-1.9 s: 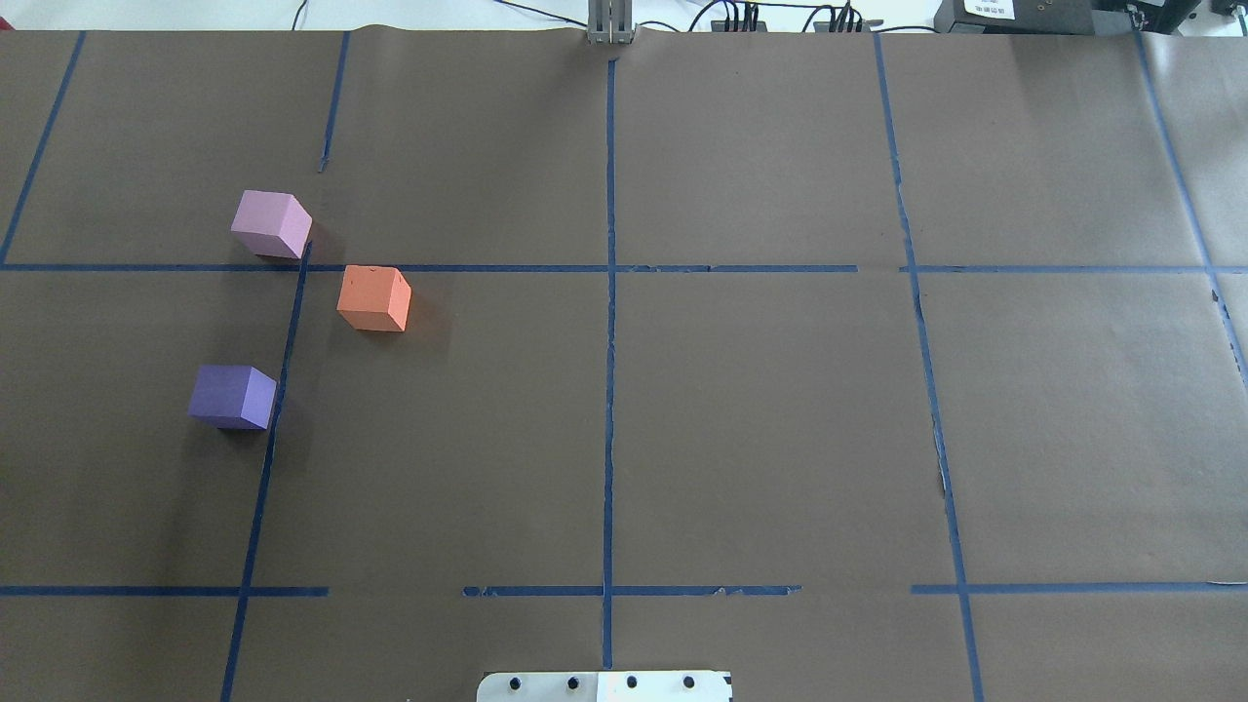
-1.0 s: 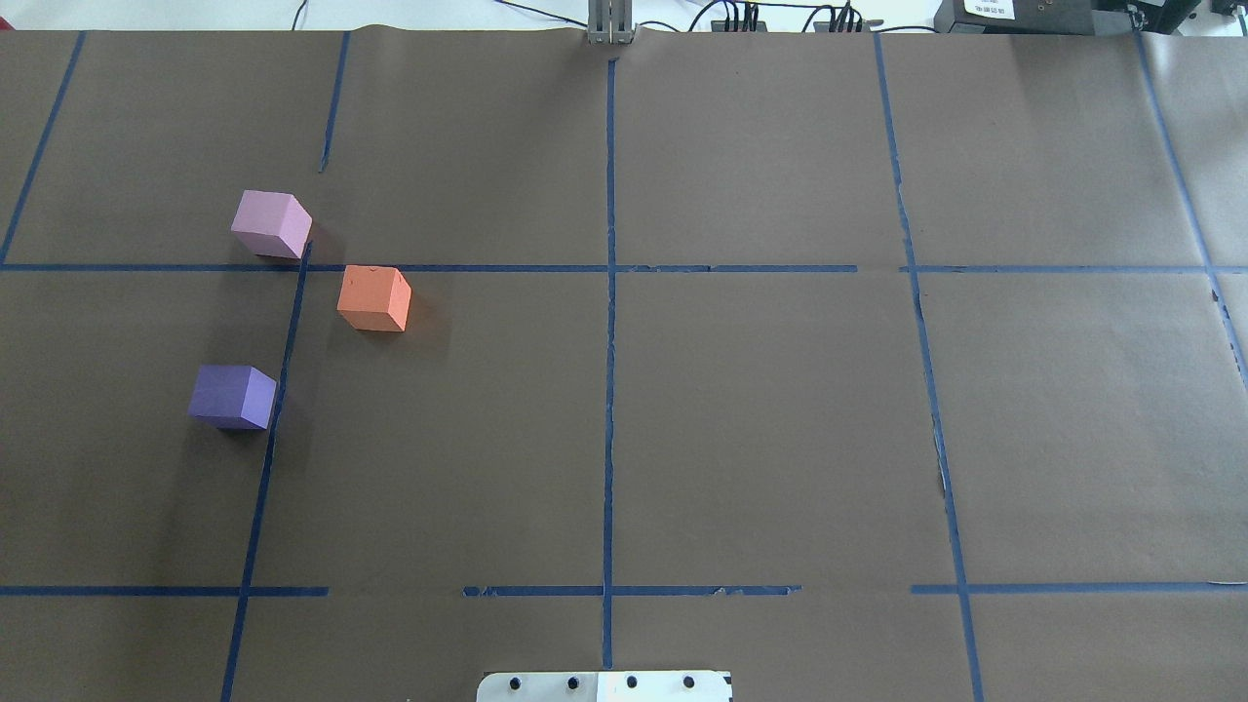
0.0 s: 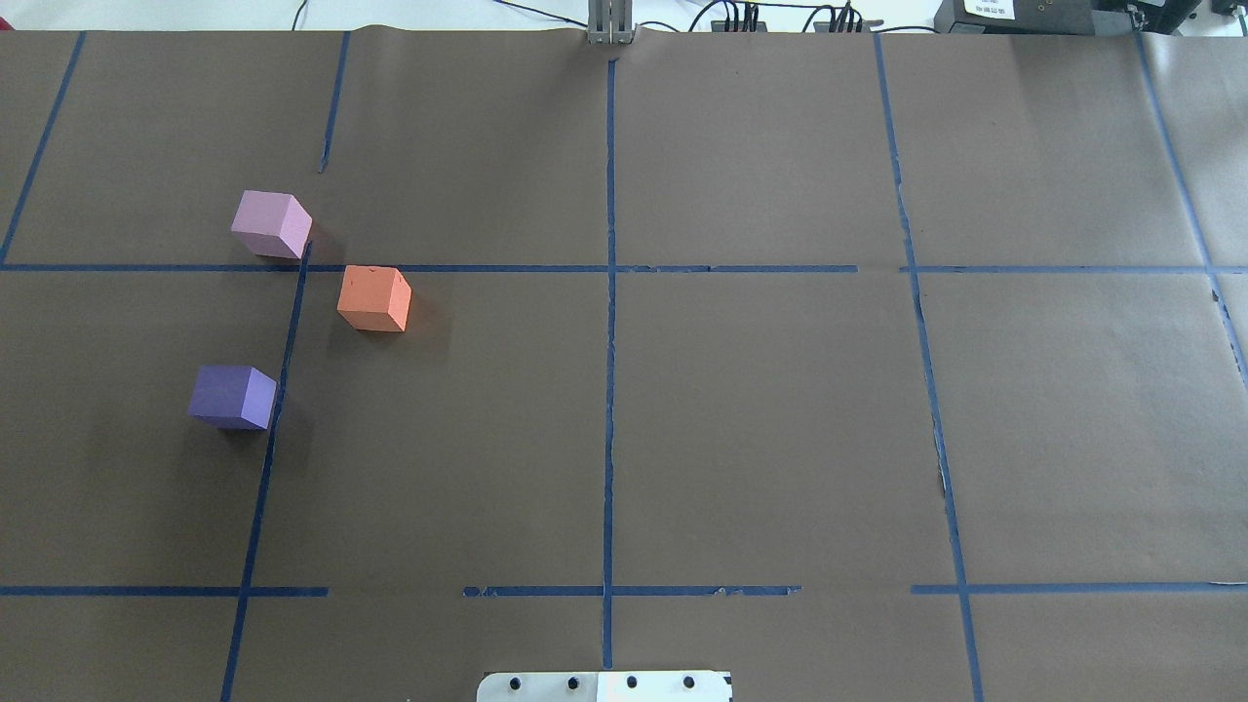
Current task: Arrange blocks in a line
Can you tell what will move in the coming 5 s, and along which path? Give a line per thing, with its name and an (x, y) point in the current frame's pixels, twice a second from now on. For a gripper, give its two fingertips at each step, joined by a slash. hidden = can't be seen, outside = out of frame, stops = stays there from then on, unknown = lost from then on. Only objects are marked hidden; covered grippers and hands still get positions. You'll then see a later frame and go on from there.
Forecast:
orange block: (374, 298) (374, 298) (374, 298) (374, 298) (374, 298) (374, 298) (374, 298) (374, 298) (374, 298) (373, 293) (347, 267)
robot's left gripper: outside outside/(58, 217) (177, 220)/(249, 232) (283, 263)/(353, 273) (319, 277)/(389, 276) (326, 288)/(396, 284) (331, 300)/(400, 297) (332, 304)/(401, 302) (338, 303)/(405, 301) (349, 302)/(406, 300) (339, 271)/(382, 269)

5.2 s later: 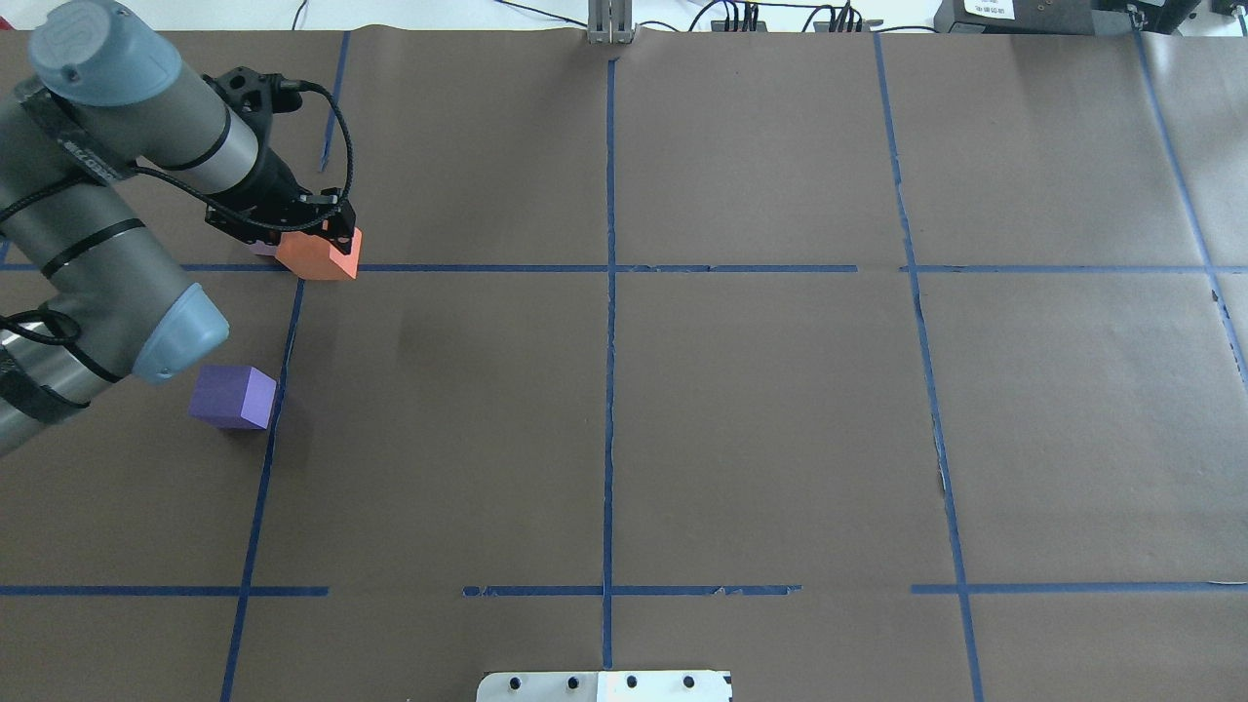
orange block: (318, 246) (241, 256) (219, 270) (220, 280) (232, 281) (237, 284) (245, 292) (250, 298) stops
robot's left gripper: (302, 253)/(347, 251) (220, 258)/(267, 260) (195, 275)/(241, 279) (201, 284)/(246, 288) (215, 281)/(259, 285) (219, 284)/(263, 287) (227, 295)/(270, 298) (231, 300)/(273, 304) (230, 303)/(274, 307) (215, 300)/(282, 305) (213, 292)/(281, 297)

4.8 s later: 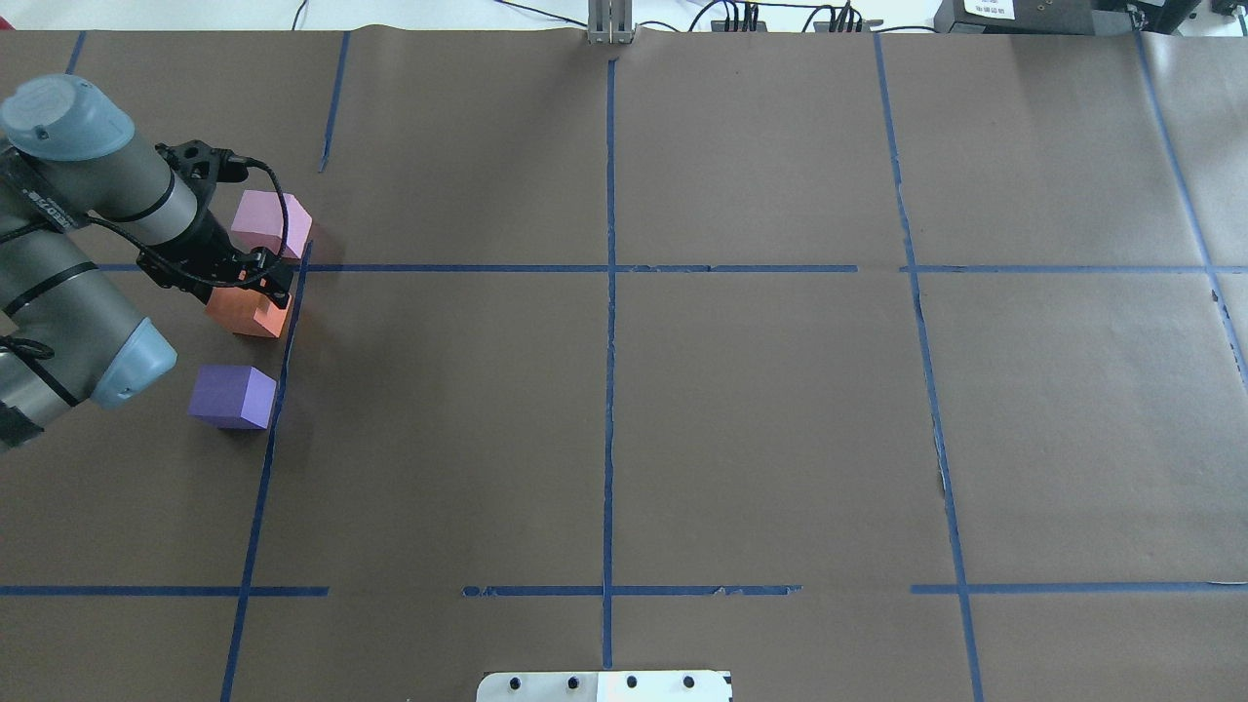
robot's left gripper: (215, 298)/(282, 303) (201, 282)/(271, 288) (158, 252)/(233, 256) outside/(60, 188) outside outside outside outside outside outside outside

